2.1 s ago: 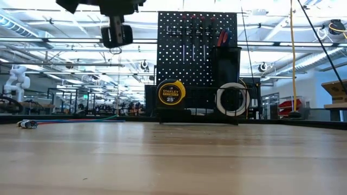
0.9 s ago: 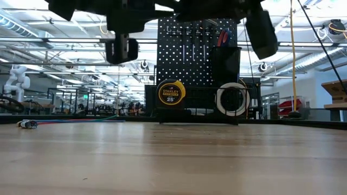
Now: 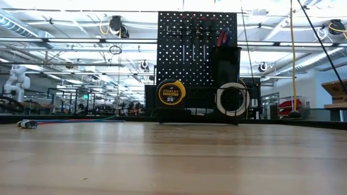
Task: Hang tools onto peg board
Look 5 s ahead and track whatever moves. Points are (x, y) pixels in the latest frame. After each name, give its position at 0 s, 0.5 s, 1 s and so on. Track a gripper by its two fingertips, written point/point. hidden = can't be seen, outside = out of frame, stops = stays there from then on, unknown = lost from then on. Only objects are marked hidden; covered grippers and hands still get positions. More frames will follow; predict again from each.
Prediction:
red and black screwdriver: hidden hidden hidden hidden hidden hidden (183, 2) (175, 7) (165, 13) (160, 17) (176, 15)

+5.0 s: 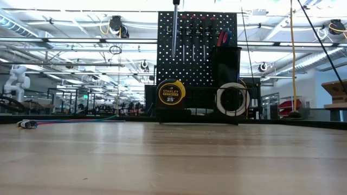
red and black screwdriver: (176, 15) (176, 17) (183, 15) (178, 9) (178, 14) (176, 22) (174, 29) (174, 36) stops
robot's left gripper: outside outside outside (152, 19)/(149, 12) (133, 17)/(133, 13) (135, 24)/(136, 21) (135, 24)/(136, 21) (135, 24)/(136, 22) (135, 25)/(136, 22) (135, 12)/(135, 7) outside
robot's right gripper: outside outside outside outside outside (174, 8)/(176, 9) (174, 11)/(175, 12) (168, 15)/(174, 19) (176, 3)/(181, 7) (198, 4)/(203, 9) outside

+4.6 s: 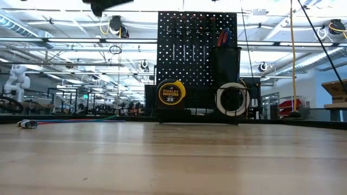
robot's left gripper: (134, 2)/outside outside (129, 1)/outside (122, 12)/(123, 4) (101, 13)/(99, 4) (97, 29)/(94, 20) (98, 36)/(94, 28) (95, 51)/(93, 44) (95, 54)/(93, 48) (95, 57)/(93, 52) (95, 57)/(93, 52)
robot's right gripper: outside/(208, 5) outside (237, 19)/(236, 27) (234, 25)/(234, 32) (236, 45)/(236, 51) (242, 50)/(240, 58) (245, 57)/(244, 64) (253, 66)/(253, 72) (263, 61)/(261, 66) (265, 59)/(262, 66) (265, 59)/(262, 66)

